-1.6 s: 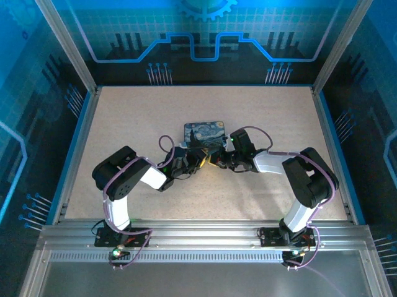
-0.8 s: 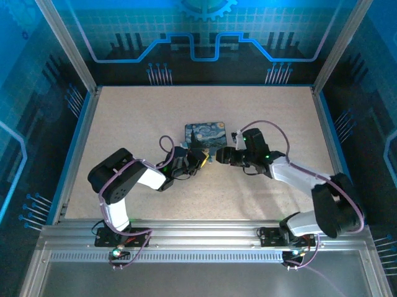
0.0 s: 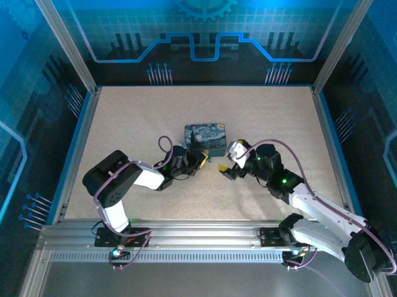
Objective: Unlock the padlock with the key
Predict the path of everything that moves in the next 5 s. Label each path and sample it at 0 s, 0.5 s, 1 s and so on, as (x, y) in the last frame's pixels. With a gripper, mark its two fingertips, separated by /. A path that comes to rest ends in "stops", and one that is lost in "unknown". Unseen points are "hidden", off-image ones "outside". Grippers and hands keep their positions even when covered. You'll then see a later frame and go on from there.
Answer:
small blue padlock: (207, 155) hidden hidden hidden hidden hidden hidden hidden hidden (213, 156) (215, 158)
small silver key: (209, 160) hidden hidden hidden hidden hidden hidden hidden hidden (217, 161) (219, 163)
robot's left gripper: (205, 158)/(206, 157) (205, 158)/(206, 157) (205, 158)/(206, 157) (206, 158)/(206, 157) (206, 157)/(206, 156) (205, 156)/(206, 155) (205, 155)/(205, 154) (202, 158)/(205, 152) (183, 158)/(190, 148) (164, 153)/(177, 141) (175, 140)/(190, 131)
robot's right gripper: (220, 164)/(232, 145) (216, 173)/(221, 154) (212, 168)/(214, 156) (211, 164)/(212, 159) (211, 161)/(211, 160) (211, 159)/(211, 159) (209, 158)/(209, 158) (208, 158)/(208, 158) (212, 158)/(212, 158) (218, 161)/(218, 161) (219, 164)/(219, 164)

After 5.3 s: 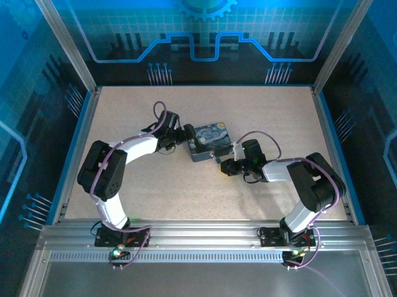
small silver key: (220, 165) (218, 165) (216, 165) (214, 164) (213, 163) (213, 163) (213, 163) (212, 163) (211, 164) stops
robot's left gripper: (176, 142)/(192, 134) (175, 143)/(191, 135) (173, 147)/(189, 139) (172, 149)/(188, 141) (174, 151)/(191, 142) (181, 153)/(198, 144) stops
robot's right gripper: (220, 167)/(221, 167) (224, 167)/(229, 167) (220, 149)/(226, 149) (221, 144)/(227, 144) (219, 152)/(226, 152) (213, 153)/(219, 153) (211, 151)/(217, 152) (211, 152)/(214, 152) (212, 154)/(215, 155) stops

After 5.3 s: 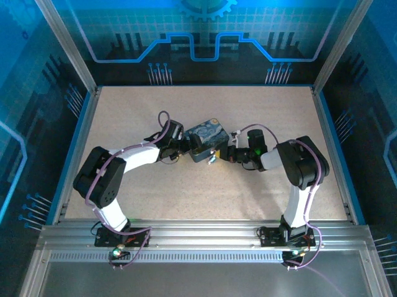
small blue padlock: (213, 158) (218, 151) (224, 152) (229, 171) (226, 189) (224, 191) stops
small silver key: (210, 163) (215, 156) (220, 156) (226, 176) (224, 195) stops
robot's left gripper: (182, 152)/(198, 144) (182, 152)/(198, 144) (178, 147)/(195, 139) (163, 140)/(181, 133) (161, 144)/(179, 138) (161, 145)/(179, 138) (161, 145)/(179, 139) (152, 142)/(171, 135) (136, 141)/(155, 132) (126, 145)/(148, 137) (128, 140)/(151, 137)
robot's right gripper: (216, 154)/(216, 154) (222, 148)/(222, 148) (228, 149)/(228, 149) (233, 165)/(233, 165) (228, 184)/(228, 184) (224, 186)/(225, 187) (224, 179)/(228, 180) (240, 155)/(247, 154) (252, 151)/(271, 152) (257, 145)/(279, 144) (258, 143)/(279, 141)

